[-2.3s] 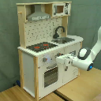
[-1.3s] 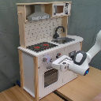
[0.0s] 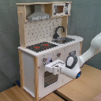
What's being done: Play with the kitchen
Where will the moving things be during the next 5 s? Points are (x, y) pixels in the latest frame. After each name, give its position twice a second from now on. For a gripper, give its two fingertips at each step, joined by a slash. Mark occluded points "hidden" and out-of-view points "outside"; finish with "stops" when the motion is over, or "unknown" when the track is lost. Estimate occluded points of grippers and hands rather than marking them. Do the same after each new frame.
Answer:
gripper: (44, 63)/(50, 61) (43, 64)/(49, 62) (43, 63)/(48, 63) (43, 62)/(48, 63) (44, 62)/(48, 65) (43, 60)/(47, 63) (43, 58)/(47, 61) (45, 60)/(45, 60) stops

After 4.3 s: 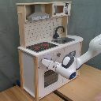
gripper: (44, 60)/(44, 60) (44, 60)/(44, 60) (44, 60)/(44, 60) (44, 60)/(44, 60) (44, 60)/(45, 60) (41, 62)/(48, 59) (43, 63)/(50, 60) (46, 59)/(53, 59) (47, 54)/(55, 54) (50, 46)/(57, 49) (52, 39)/(59, 43)

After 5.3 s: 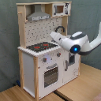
gripper: (54, 34)/(61, 39) (57, 30)/(63, 37) (59, 30)/(64, 37) (61, 30)/(65, 37) (63, 29)/(66, 37) (64, 31)/(66, 38) (63, 32)/(65, 39) (62, 34)/(64, 40) (61, 36)/(63, 42) (61, 38)/(63, 43) (61, 39)/(63, 44)

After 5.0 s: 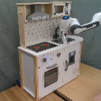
small steel pot: (61, 42) (61, 42) (61, 42) (60, 41) (59, 39) (59, 37) (58, 37) (55, 38) (52, 39) (49, 40) (46, 40)
gripper: (61, 39)/(63, 44) (61, 41)/(62, 43) (61, 43)/(61, 43) (61, 43)/(61, 43) (60, 41)/(60, 41) (62, 39)/(62, 39) (62, 39)/(62, 39) (58, 41)/(58, 41) (55, 43)/(55, 43) (52, 43)/(52, 43) (49, 43)/(49, 43)

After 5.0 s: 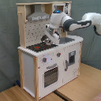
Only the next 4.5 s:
small steel pot: (46, 40) (43, 40) (40, 43) (37, 43) (36, 44) stops
gripper: (49, 43)/(49, 43) (47, 42)/(47, 42) (43, 46)/(43, 46) (40, 46)/(40, 46) (38, 46)/(38, 47) (36, 43)/(41, 48) (38, 40)/(43, 45) (41, 37)/(46, 43) (41, 36)/(46, 43) (40, 34)/(45, 42)

